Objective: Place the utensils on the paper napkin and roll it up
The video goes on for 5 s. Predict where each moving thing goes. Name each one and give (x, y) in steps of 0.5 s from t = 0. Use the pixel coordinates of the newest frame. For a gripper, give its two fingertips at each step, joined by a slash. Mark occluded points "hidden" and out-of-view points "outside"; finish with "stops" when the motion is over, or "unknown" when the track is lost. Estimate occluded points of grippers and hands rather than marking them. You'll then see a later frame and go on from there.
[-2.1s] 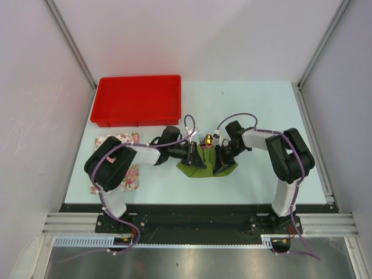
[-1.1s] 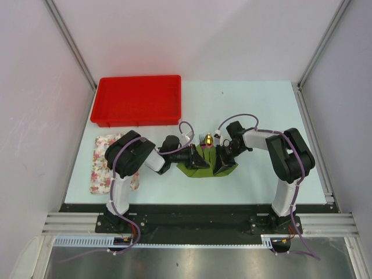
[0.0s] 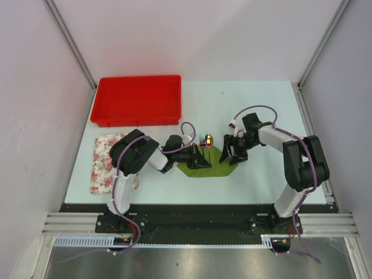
green paper napkin: (207, 163) (206, 163) (205, 163) (204, 163) (206, 163) (204, 163) (201, 163) stops
robot's left gripper: (212, 166)/(212, 166) (212, 166)/(212, 166) (212, 166)/(212, 166) (212, 166)/(212, 166) (212, 166)/(212, 166) (212, 166)/(212, 166) (212, 166)/(212, 166) (211, 165)/(211, 165) (205, 170)/(205, 170) stops
robot's right gripper: (220, 162)/(229, 164) (231, 163)/(240, 167) (219, 165)/(225, 171) (218, 162)/(224, 169) (221, 164)/(226, 170) (221, 165)/(221, 165) (213, 169)/(213, 169) (214, 171)/(214, 171) (214, 170)/(214, 170) (209, 169)/(209, 169) (206, 169)/(206, 169)

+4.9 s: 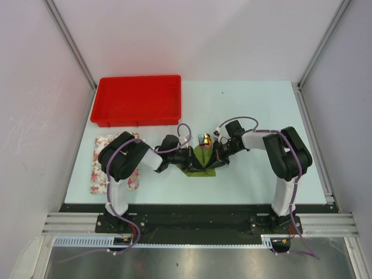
robot's left gripper: (206, 170)/(206, 170) (203, 167)/(203, 167) (200, 171)/(200, 171) (200, 171)/(200, 171) (186, 154)/(188, 153) (198, 147)/(200, 146) (201, 160)/(202, 160) (198, 164)/(198, 164) stops
robot's right gripper: (206, 169)/(206, 169) (206, 169)/(206, 169) (205, 169)/(205, 169) (203, 168)/(204, 169) (198, 164)/(204, 169) (198, 164)/(204, 169) (198, 164)/(204, 169) (203, 161)/(204, 162) stops

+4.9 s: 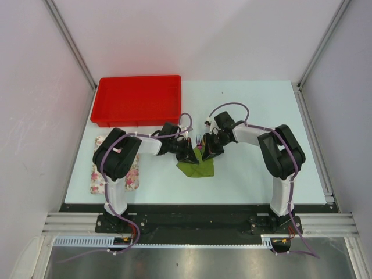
robot's left gripper: (199, 163)/(199, 163) (199, 163)/(199, 163) (199, 163)/(199, 163) (205, 161)/(205, 161) (202, 165)/(202, 165) (202, 165)/(202, 165) (202, 165)/(202, 165) (202, 165)/(203, 165) (205, 168)/(205, 168) stops

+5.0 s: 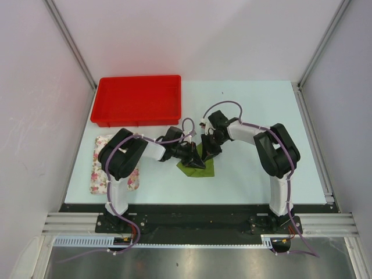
green paper napkin: (198, 162) (198, 162) (198, 162) (198, 162) (198, 162) (199, 162) (200, 162) (200, 162) (203, 161) stops
robot's left gripper: (205, 168)/(206, 167) (205, 165)/(205, 165) (204, 169)/(204, 169) (204, 169)/(204, 169) (194, 164)/(200, 162) (179, 166)/(187, 162) (195, 162)/(202, 160) (191, 164)/(196, 162) (196, 166)/(196, 166) (206, 170)/(206, 170) (205, 171)/(205, 171)

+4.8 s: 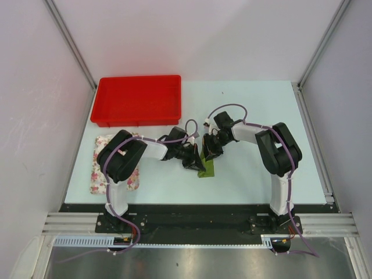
robot's left gripper: (206, 171)/(206, 171) (205, 171)/(205, 171) (206, 171)/(206, 171) (211, 169)/(211, 169) (216, 167)/(216, 167) (217, 168)/(217, 168) (217, 170)/(219, 169) (217, 170)/(221, 168) (217, 170)/(222, 167) (215, 171)/(219, 169) (215, 168)/(216, 168)
robot's right gripper: (202, 161)/(203, 161) (207, 155)/(208, 155) (208, 162)/(208, 162) (209, 162)/(209, 162) (209, 162)/(209, 162) (210, 162)/(210, 162) (215, 157)/(218, 158) (214, 152)/(221, 156) (213, 158)/(219, 161) (219, 164)/(219, 164) (218, 164)/(218, 164)

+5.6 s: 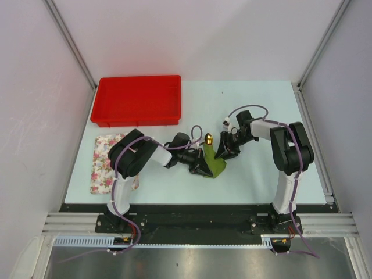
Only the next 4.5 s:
green paper napkin: (213, 162) (213, 162) (213, 161) (212, 160) (209, 156) (208, 150) (207, 141) (204, 141) (202, 146) (201, 148)
iridescent fork: hidden hidden hidden hidden hidden hidden (202, 128) (199, 133) (195, 138) (194, 139)
gold spoon: (209, 152) (209, 152) (209, 152) (209, 152) (207, 151) (207, 145) (204, 133) (199, 131) (195, 135) (194, 137)
robot's left gripper: (212, 175)/(212, 175) (212, 175)/(212, 175) (212, 175)/(212, 175) (202, 157)/(206, 155) (187, 145)/(193, 144) (181, 134)/(190, 135) (164, 117)/(173, 122) (185, 134)/(188, 143) (197, 135)/(196, 144) (198, 137)/(197, 140)
robot's right gripper: (216, 158)/(220, 160) (211, 154)/(215, 155) (213, 155)/(213, 155) (212, 155)/(212, 155) (210, 151)/(210, 151) (209, 147)/(209, 147) (205, 129)/(205, 129) (201, 131)/(201, 131) (196, 136)/(196, 136) (196, 137)/(196, 137)

